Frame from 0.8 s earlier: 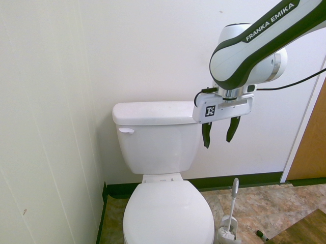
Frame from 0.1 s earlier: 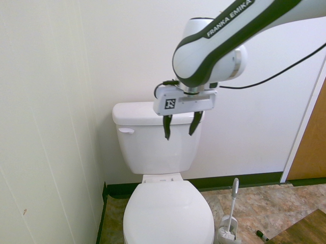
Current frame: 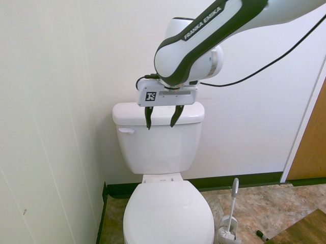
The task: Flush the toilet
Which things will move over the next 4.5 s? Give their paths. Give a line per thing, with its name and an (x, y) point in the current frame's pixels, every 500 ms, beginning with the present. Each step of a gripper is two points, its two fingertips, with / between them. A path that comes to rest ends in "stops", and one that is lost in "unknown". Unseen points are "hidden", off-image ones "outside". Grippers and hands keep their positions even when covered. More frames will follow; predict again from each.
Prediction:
robot gripper: (149, 129)/(172, 127) (126, 126)/(147, 126) (116, 127)/(136, 125) (116, 123)/(133, 122) (119, 121)/(129, 121) (123, 125)/(127, 125) (124, 131)/(125, 131) (123, 134)/(124, 134) (120, 130)/(121, 130) (118, 124)/(119, 124)

